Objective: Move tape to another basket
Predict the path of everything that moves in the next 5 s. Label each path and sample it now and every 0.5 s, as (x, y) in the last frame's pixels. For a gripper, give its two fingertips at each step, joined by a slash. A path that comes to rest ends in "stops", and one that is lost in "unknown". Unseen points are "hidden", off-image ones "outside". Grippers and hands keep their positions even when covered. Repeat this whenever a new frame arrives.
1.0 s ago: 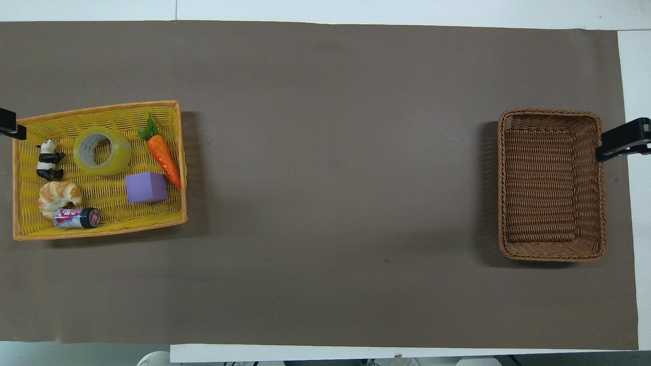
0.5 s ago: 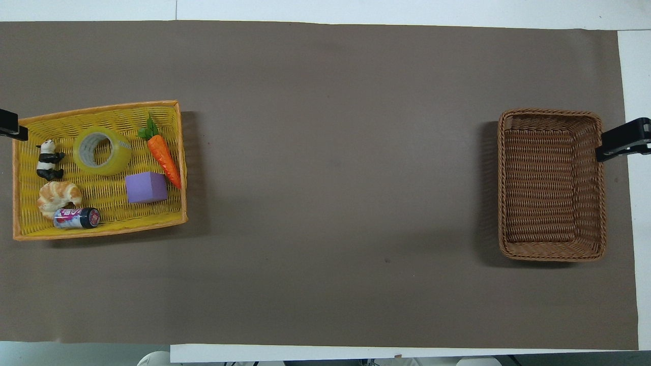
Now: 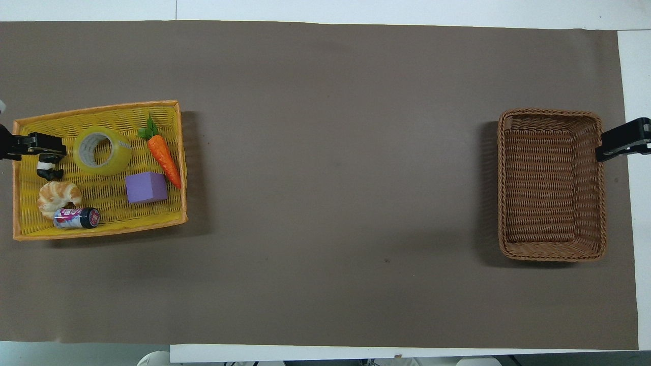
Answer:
yellow tape roll: (103, 150) (103, 150) (103, 150) (102, 153) (108, 136) (152, 111) (239, 112) (261, 117) (266, 123) (270, 126) (271, 126)
robot's left gripper: (60, 150)/(18, 155) (80, 148)/(48, 152) (91, 152)/(64, 156) (93, 161)/(82, 162) (87, 149)/(79, 150) (155, 115)/(146, 117) (250, 122)/(241, 126) (247, 128)/(238, 132) (252, 134)/(242, 137) stops
robot's right gripper: outside/(595, 155) outside/(595, 155) outside/(595, 155) outside/(595, 155) outside/(595, 155) outside/(595, 155) (649, 158)/(594, 158) (522, 140)/(502, 128) (393, 120)/(379, 97) (337, 134)/(319, 110) (316, 144)/(294, 121)

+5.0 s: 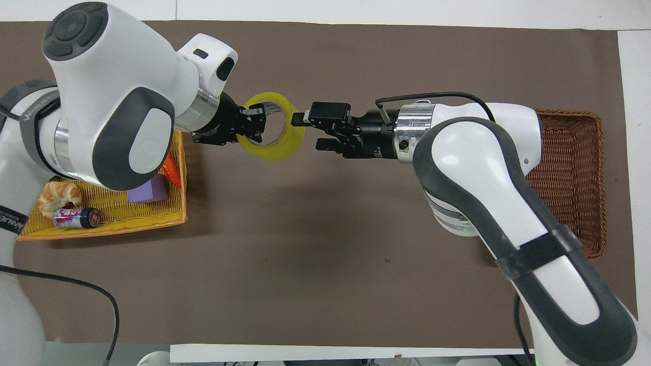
yellow tape roll: (271, 126) (273, 127) (273, 129) (272, 130) (274, 128) (319, 123) (486, 128) (565, 180) (559, 196) (551, 197) (558, 193)
robot's left gripper: (256, 136)/(246, 139) (258, 137)/(248, 140) (258, 139)/(249, 142) (258, 140)/(248, 143) (244, 133)/(203, 146) (103, 123)/(54, 138) outside outside (23, 124)/outside (23, 120)/outside (13, 116)/outside
robot's right gripper: (316, 144)/(294, 121) (307, 148)/(284, 127) (300, 143)/(286, 130) (299, 143)/(286, 131) (301, 142)/(287, 130) (354, 133)/(342, 122) (503, 134)/(500, 125) (586, 188)/(586, 186) (574, 198)/(572, 198) (566, 198)/(563, 199) (585, 188)/(576, 192)

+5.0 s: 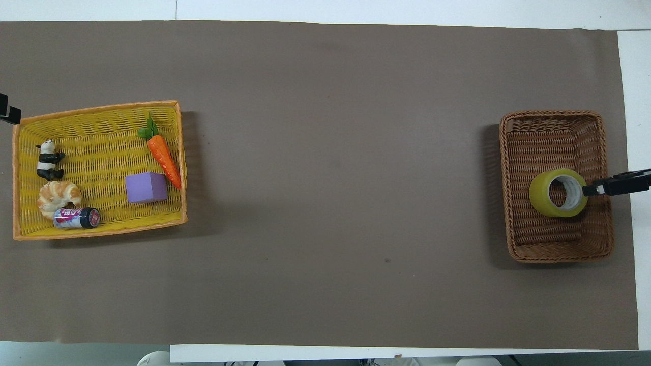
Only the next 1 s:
robot's right gripper: (585, 188)/(576, 192) (625, 155)/(596, 172) outside/(618, 167)

